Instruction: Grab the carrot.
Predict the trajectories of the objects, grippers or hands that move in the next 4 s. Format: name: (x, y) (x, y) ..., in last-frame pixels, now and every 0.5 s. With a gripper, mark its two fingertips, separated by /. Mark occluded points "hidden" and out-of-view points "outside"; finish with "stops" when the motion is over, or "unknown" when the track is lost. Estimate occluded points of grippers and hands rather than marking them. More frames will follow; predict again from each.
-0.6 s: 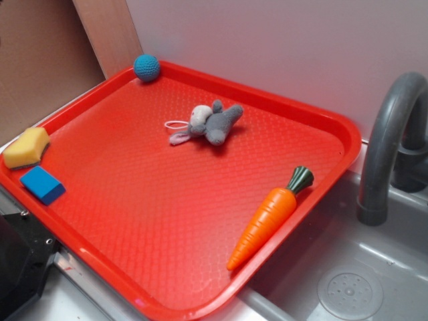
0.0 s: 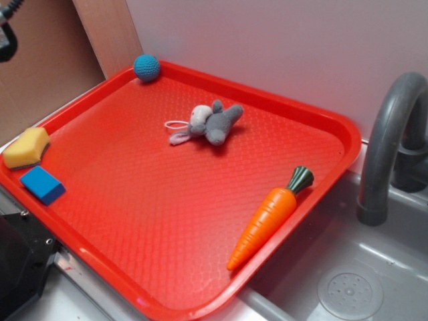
orange toy carrot: (271, 215) (271, 215) (271, 215) (271, 215) (271, 215) (240, 189) (189, 146) (138, 102) (107, 76)
robot's right gripper: outside (67, 21)/(99, 20) (123, 64)/(156, 55) (176, 140)/(211, 137) (235, 197)/(280, 202) (277, 204)/(321, 212) (283, 213)/(318, 223) (185, 137)/(220, 153) (81, 29)/(120, 38)

